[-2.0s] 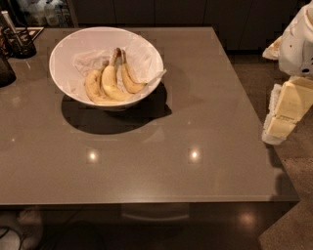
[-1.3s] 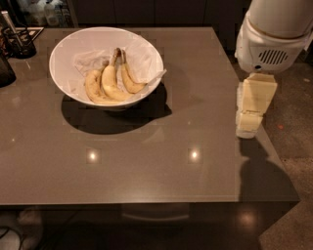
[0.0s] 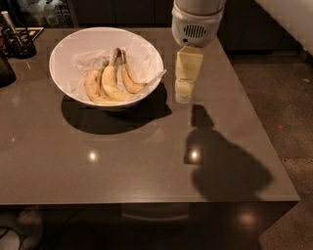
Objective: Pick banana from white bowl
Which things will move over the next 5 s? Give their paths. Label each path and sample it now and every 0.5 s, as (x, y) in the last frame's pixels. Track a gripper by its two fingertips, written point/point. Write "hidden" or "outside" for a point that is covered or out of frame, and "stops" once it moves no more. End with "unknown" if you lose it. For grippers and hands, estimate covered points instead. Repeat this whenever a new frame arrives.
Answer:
robot gripper: (182, 101)/(182, 90) (164, 91)/(166, 81) (146, 82)/(149, 72) (134, 79)/(137, 69) (128, 77)/(133, 67) (127, 76)/(132, 66) (127, 80)/(132, 69) (127, 83)/(132, 72) (127, 85)/(132, 75) (128, 89)/(133, 77) (127, 91)/(133, 79)

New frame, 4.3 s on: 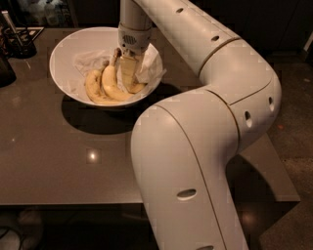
yellow banana: (131, 79) (131, 79) (130, 79) (129, 79) (128, 79) (127, 79) (127, 76) (128, 73) (129, 72) (133, 73) (136, 76)
robot gripper: (128, 87)/(133, 76) (127, 91)/(133, 78) (127, 92)/(132, 80) (126, 91)/(131, 80) (127, 91)/(131, 80) (127, 90)/(131, 81) (126, 85)/(130, 77) (126, 81)/(130, 73) (127, 79)/(131, 72) (130, 79)/(133, 73) (134, 80)/(136, 74)

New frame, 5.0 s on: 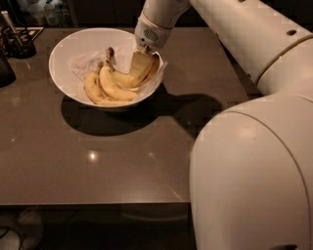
yellow banana: (136, 76) (136, 77) (138, 80) stops
robot gripper: (134, 80)/(136, 74) (134, 77)/(136, 74) (134, 75)/(136, 73) (133, 77)/(135, 73) (131, 84)/(134, 73) (129, 89)/(134, 73) (131, 89)/(135, 72) (133, 86)/(137, 71) (134, 86)/(139, 71) (138, 87)/(141, 73) (140, 90)/(143, 76)

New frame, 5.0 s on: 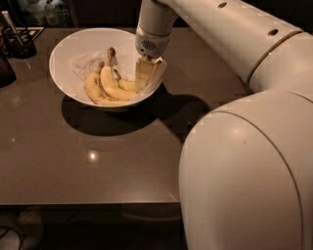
yellow banana: (138, 82) (138, 82) (138, 81) (138, 81) (138, 81) (137, 79) (134, 76) (134, 72) (133, 68) (137, 64) (140, 62)
robot gripper: (140, 90)/(143, 76) (140, 91)/(144, 77) (140, 91)/(143, 78) (140, 91)/(143, 79) (140, 90)/(143, 79) (139, 88)/(141, 79) (135, 85)/(138, 77) (135, 82)/(138, 73) (134, 78)/(137, 69) (138, 74)/(141, 65) (141, 72)/(144, 63)

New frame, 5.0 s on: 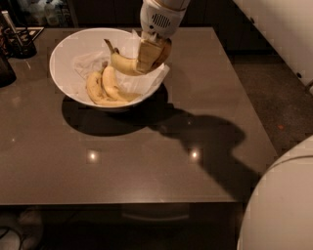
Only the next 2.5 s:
yellow banana: (140, 62) (143, 65) (145, 67) (155, 69) (175, 76) (191, 81)
robot gripper: (141, 72)/(144, 63) (144, 75)/(146, 66) (146, 78)/(149, 69) (154, 82)/(157, 72) (173, 90)/(175, 79) (188, 97)/(191, 85)

